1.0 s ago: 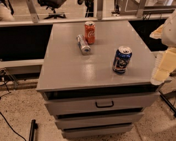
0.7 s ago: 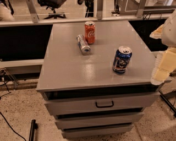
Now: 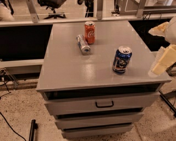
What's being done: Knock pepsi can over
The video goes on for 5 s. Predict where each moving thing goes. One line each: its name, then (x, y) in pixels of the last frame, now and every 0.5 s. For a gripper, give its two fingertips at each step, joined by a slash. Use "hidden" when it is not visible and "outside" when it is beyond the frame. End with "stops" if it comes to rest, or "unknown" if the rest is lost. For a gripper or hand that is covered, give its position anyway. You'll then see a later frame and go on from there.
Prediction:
white gripper with yellow fingers: (151, 75)/(149, 32) (145, 71)/(146, 33) (137, 70)/(141, 36) (130, 70)/(136, 39) (124, 72)/(132, 42) (121, 70)/(128, 47) (117, 69)/(124, 51) (115, 67)/(121, 55) (115, 65)/(121, 55) (116, 64)/(121, 54) (116, 63)/(120, 53)

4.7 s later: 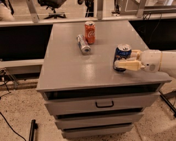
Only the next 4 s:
blue Pepsi can: (122, 58) (123, 56) (123, 54) (123, 52) (122, 53) (119, 55) (117, 57) (113, 61) (105, 72)
white gripper with yellow fingers: (116, 64)/(120, 54) (117, 62)/(120, 52) (118, 60)/(121, 50) (119, 59)/(121, 49) (119, 59)/(119, 49) (117, 62)/(117, 52) (115, 64)/(115, 54) (114, 68)/(112, 52) (114, 78)/(105, 45)

